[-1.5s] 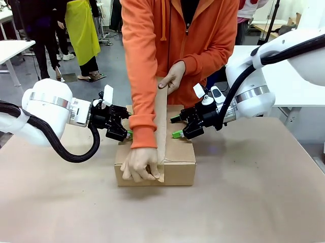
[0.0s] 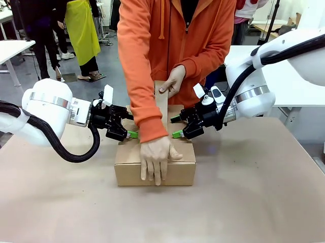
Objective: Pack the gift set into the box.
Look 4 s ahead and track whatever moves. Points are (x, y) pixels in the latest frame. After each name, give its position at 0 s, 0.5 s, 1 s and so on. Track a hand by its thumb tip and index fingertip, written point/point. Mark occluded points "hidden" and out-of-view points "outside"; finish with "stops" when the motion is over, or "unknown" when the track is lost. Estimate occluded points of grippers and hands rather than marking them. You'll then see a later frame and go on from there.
brown packing tape strip: (158, 132) (158, 132) (157, 133) (157, 133) (157, 134) (157, 136) stops
hand on the left: (182, 156)/(164, 179) (177, 132)/(164, 157) (173, 109)/(163, 134) (173, 105)/(162, 129) (172, 106)/(162, 128) (169, 101)/(162, 121) (164, 93)/(163, 107) outside outside
hand on the right: (160, 91)/(166, 97) (160, 91)/(164, 98) (159, 91)/(162, 98) (157, 86)/(160, 92) (159, 93)/(163, 98) (160, 99)/(164, 103) (160, 99)/(165, 105) (171, 103)/(181, 108) (178, 103)/(186, 111)

